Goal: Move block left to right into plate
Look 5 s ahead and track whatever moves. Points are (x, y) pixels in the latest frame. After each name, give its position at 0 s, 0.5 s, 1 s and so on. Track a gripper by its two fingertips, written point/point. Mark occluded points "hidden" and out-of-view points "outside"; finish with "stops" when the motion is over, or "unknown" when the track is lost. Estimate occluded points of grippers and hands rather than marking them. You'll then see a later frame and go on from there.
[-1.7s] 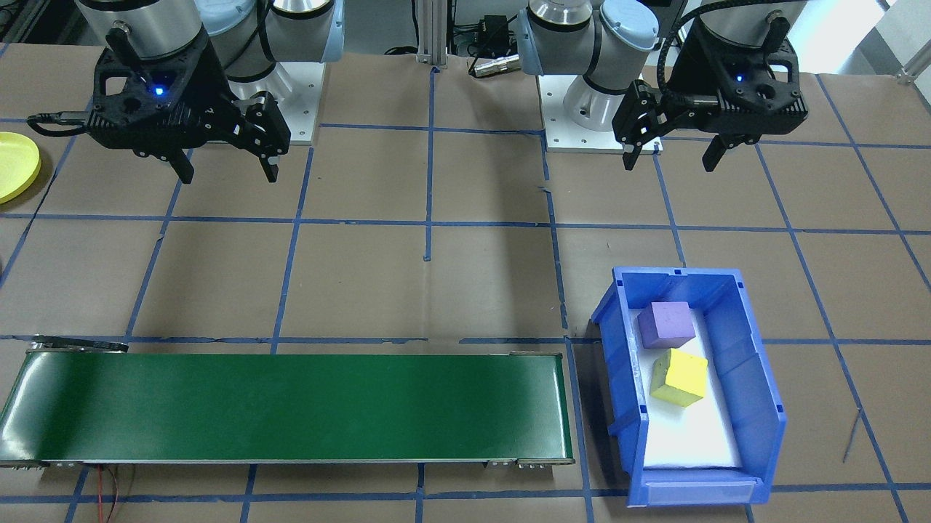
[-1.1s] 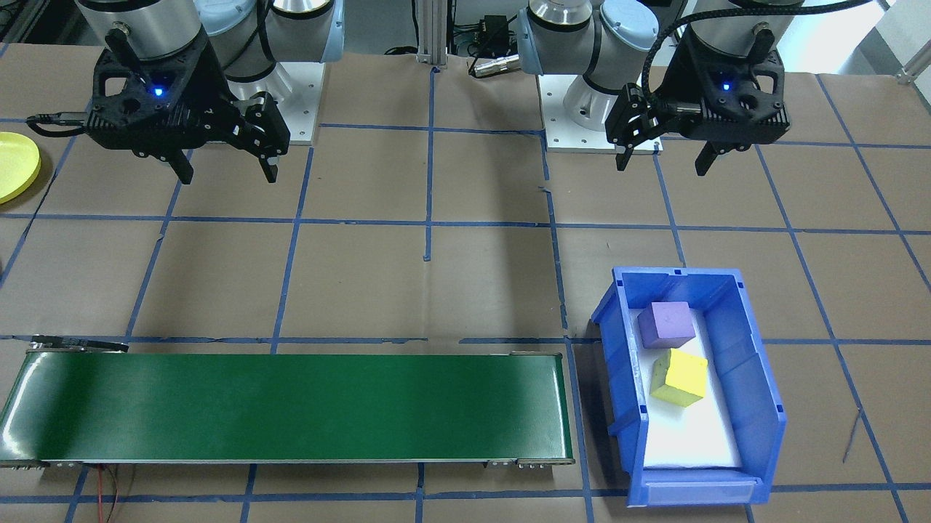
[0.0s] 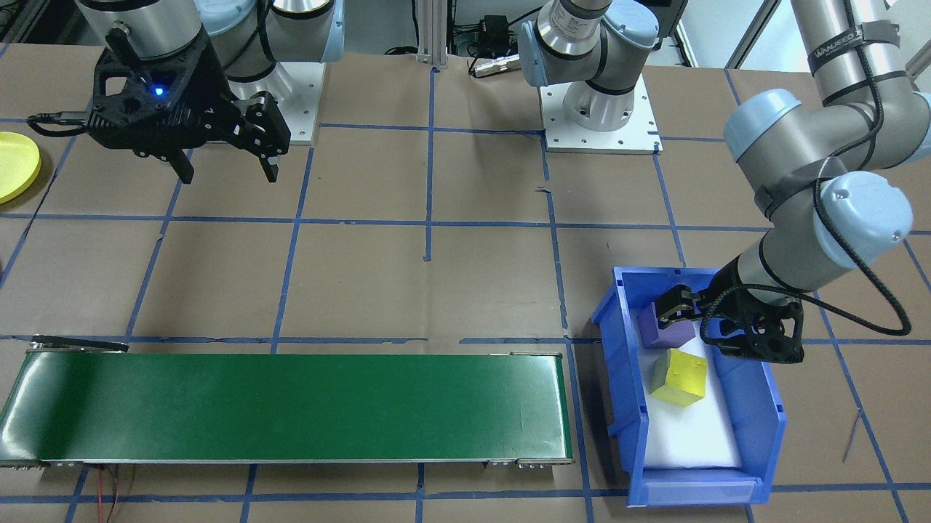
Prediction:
purple block: (666, 324) (666, 324) (666, 324) (673, 328) (680, 333) (643, 353) (587, 379) (532, 405) (505, 405) (483, 402) (460, 402)
right gripper: (659, 315)/(716, 343) (651, 315)/(701, 346) (643, 315)/(687, 350) (650, 317)/(699, 344) (657, 318)/(712, 337) (619, 338)/(674, 356) (562, 365)/(616, 385) (506, 393)/(558, 414) (541, 372)/(600, 390) (592, 364)/(659, 384) (644, 383)/(718, 414)

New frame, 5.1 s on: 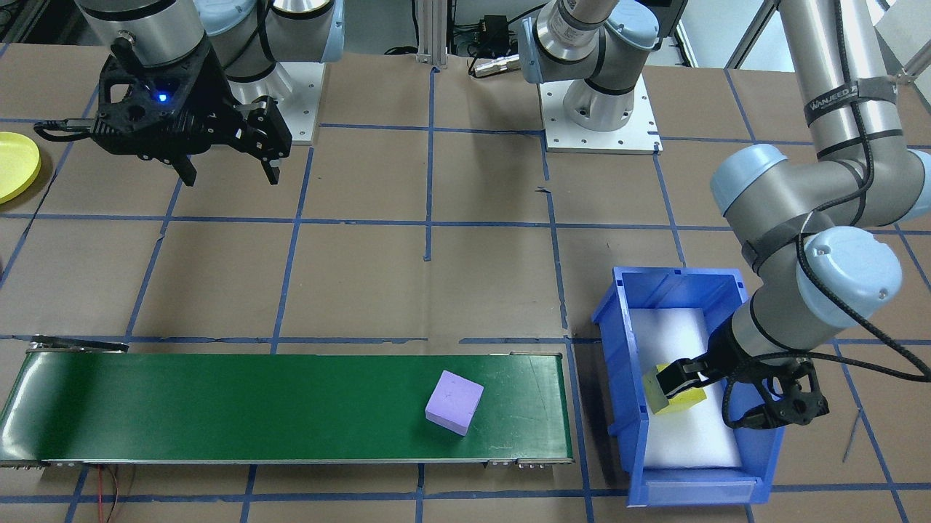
purple block: (454, 402) (428, 402) (405, 402) (381, 402) (358, 402) (335, 402) (313, 402) (290, 402) (267, 402) (245, 402) (221, 402)
yellow block: (673, 388) (673, 388) (673, 389) (672, 390) (689, 384) (686, 365) (642, 334) (599, 359) (556, 384) (532, 399) (527, 402)
left gripper: (191, 185)/(275, 183) (189, 186)/(274, 184) (189, 186)/(273, 185) (188, 186)/(272, 185) (188, 187)/(272, 185) (188, 187)/(272, 186) (189, 187)/(274, 186) (134, 239)/(234, 234) (78, 291)/(194, 282) (52, 354)/(177, 330) (57, 414)/(184, 371)
right gripper: (659, 388)/(735, 423) (654, 390)/(727, 429) (652, 389)/(723, 429) (651, 386)/(720, 428) (669, 375)/(743, 412) (669, 351)/(745, 379) (626, 318)/(689, 338) (577, 341)/(637, 363) (529, 364)/(585, 387) (502, 378)/(556, 402) (506, 364)/(564, 384)

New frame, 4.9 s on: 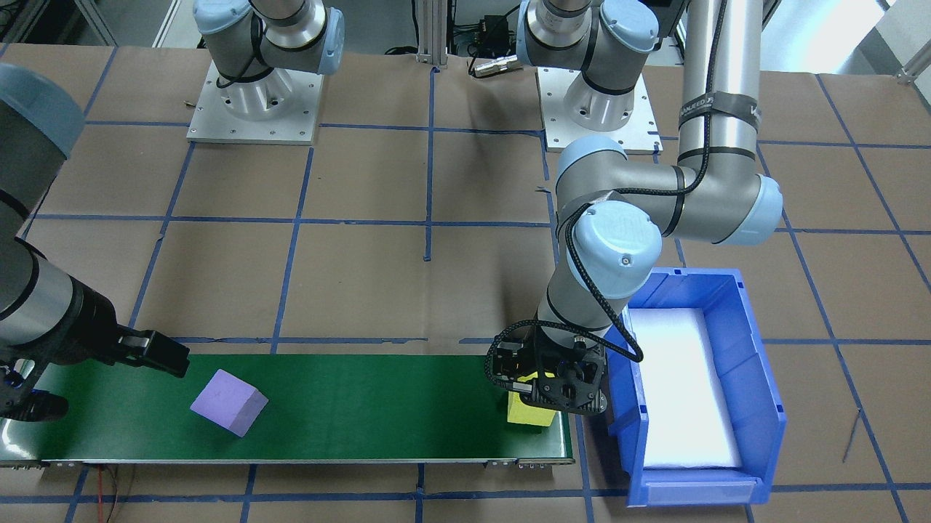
purple block: (228, 402) (204, 402) (181, 402) (166, 402) (154, 402) (147, 401) hidden hidden hidden hidden hidden
yellow block: (532, 401) (512, 403) (490, 404) (467, 404) (444, 404) (421, 404) (398, 404) (376, 404) (353, 404) (331, 404) (308, 404)
left gripper: (61, 408)/(185, 365) (46, 429)/(181, 386) (61, 440)/(191, 397) (71, 450)/(194, 407) (73, 453)/(189, 408) (73, 452)/(185, 405) outside outside outside outside outside
right gripper: (502, 379)/(557, 402) (516, 327)/(580, 339) (578, 243)/(655, 247) (599, 193)/(679, 194) (589, 173)/(668, 178) (586, 166)/(664, 172) (603, 159)/(682, 161) (614, 155)/(692, 154) stops

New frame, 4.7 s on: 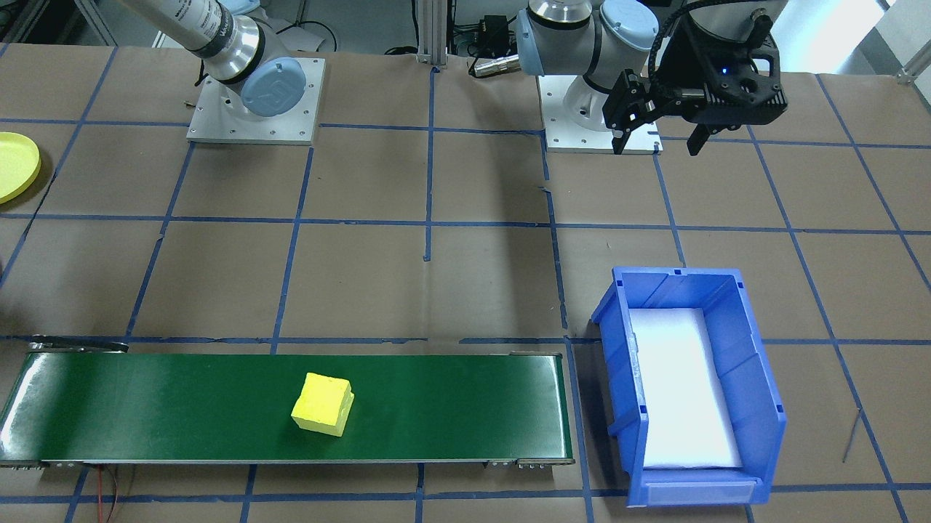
yellow block: (321, 404) (298, 404) (275, 404) (251, 404) (225, 404) (201, 404) (178, 404) (158, 404) (144, 403) (132, 402) hidden
left gripper: outside outside outside outside (7, 408)/(138, 378) (20, 418)/(148, 384) (38, 431)/(161, 393) (50, 440)/(167, 399) (55, 443)/(163, 400) (60, 446)/(160, 401) outside

